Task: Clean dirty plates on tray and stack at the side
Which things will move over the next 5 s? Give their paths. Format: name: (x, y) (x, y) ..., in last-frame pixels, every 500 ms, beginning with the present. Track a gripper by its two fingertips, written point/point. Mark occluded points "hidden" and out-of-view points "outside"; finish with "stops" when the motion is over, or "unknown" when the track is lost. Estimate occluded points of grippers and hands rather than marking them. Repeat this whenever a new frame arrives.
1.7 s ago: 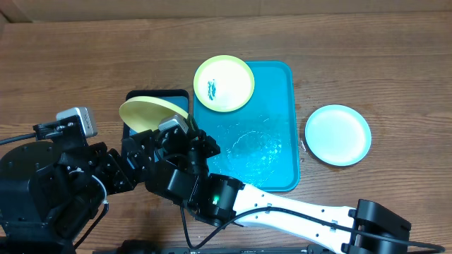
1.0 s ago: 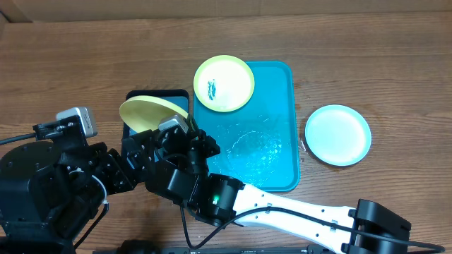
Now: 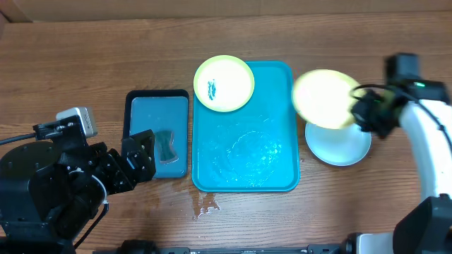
clean yellow plate: (327, 99) (334, 121) (338, 134) stops
yellow plate with blue smear: (224, 83) (224, 83) (224, 86) (226, 91) (227, 97) (242, 121) (240, 133) (243, 139) stops
robot's left gripper: (108, 145)/(151, 133) (108, 145)/(151, 133) (108, 145)/(151, 133) (108, 145)/(151, 133) (108, 145)/(151, 133) (108, 145)/(151, 133) (108, 147)/(151, 135) (113, 155)/(154, 146) (141, 149)/(165, 141) (161, 147)/(168, 144) (162, 138)/(162, 138)
robot's right gripper: (359, 124)/(359, 124) (360, 156)/(365, 162) (304, 93)/(318, 97) (256, 78)/(278, 78) (257, 92)/(259, 92) (277, 128)/(277, 128) (271, 147)/(271, 147) (266, 141)/(277, 144) (281, 133)/(296, 135) (283, 134)/(295, 136) (275, 135)/(288, 137)

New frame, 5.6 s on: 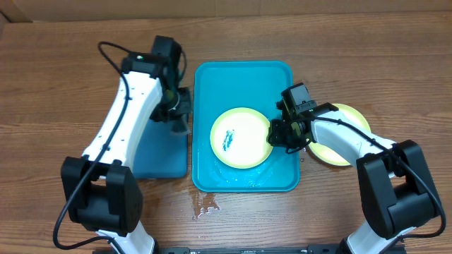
yellow plate with blue smear: (242, 138) (242, 139) (241, 140) (239, 141) (239, 141) (239, 140) (240, 139) (241, 141) (241, 143) (237, 138) (226, 126)
dark green sponge: (179, 121) (229, 129) (233, 140) (232, 144) (244, 150) (222, 146) (233, 138) (249, 146) (220, 146) (196, 135) (178, 144)
robot's left gripper: (179, 117)/(179, 117) (232, 118)/(232, 118) (227, 136)/(227, 136) (220, 134)/(220, 134) (248, 153)/(248, 153) (207, 143)/(207, 143) (240, 127)/(240, 127) (253, 148)/(253, 148) (213, 147)/(213, 147) (170, 124)/(170, 124) (143, 149)/(162, 141)
robot's right gripper: (270, 141)/(276, 141) (273, 143)/(273, 143) (272, 146)/(272, 146) (272, 146)/(272, 146) (272, 146)/(272, 146) (269, 148)/(269, 148) (273, 148)/(273, 148) (273, 148)/(273, 148) (272, 148)/(272, 148) (272, 148)/(272, 148) (275, 151)/(275, 151)

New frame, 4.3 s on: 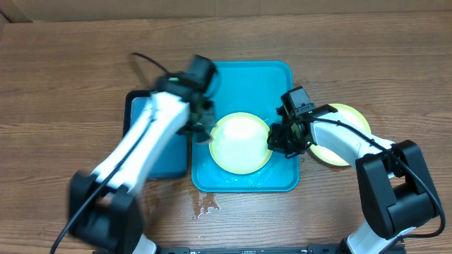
yellow plate with blue smear: (241, 143) (230, 130) (219, 118) (177, 106) (148, 107) (152, 108) (153, 108) (159, 106) (186, 93) (250, 88) (311, 115)
dark green sponge: (202, 133) (184, 141) (165, 150) (158, 153) (158, 153) hidden hidden hidden (158, 153) stops
robot's left gripper: (196, 126)/(196, 126) (150, 142)/(151, 141) (130, 127)/(163, 114) (113, 116)/(153, 101) (110, 122)/(152, 107) stops
robot's right gripper: (272, 148)/(272, 148) (272, 148)/(272, 148) (273, 136)/(273, 136) (212, 97)/(212, 97) (192, 106)/(192, 106) (194, 107)/(194, 107) (195, 107)/(195, 107) (195, 107)/(195, 107) (223, 95)/(223, 95) (334, 99)/(334, 99) (355, 143)/(355, 143)

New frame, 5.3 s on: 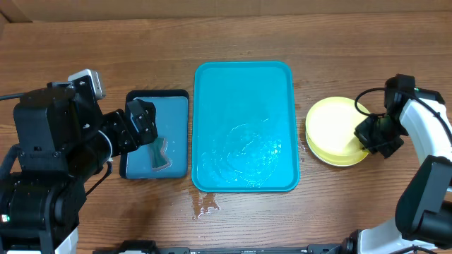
robot's left gripper: (110, 122)/(152, 107) (110, 122)/(152, 107) (110, 122)/(152, 107) (110, 122)/(152, 107) (110, 122)/(152, 107) (110, 122)/(152, 107) (110, 122)/(152, 107) (110, 122)/(152, 107) (104, 97)/(152, 95) (122, 132)/(166, 139) (135, 141)/(173, 147)
robot's right gripper: (364, 151)/(365, 152) (348, 144)/(360, 155) (292, 153)/(320, 143) (301, 137)/(336, 121) (311, 157)/(346, 143) (304, 158)/(336, 141) stops

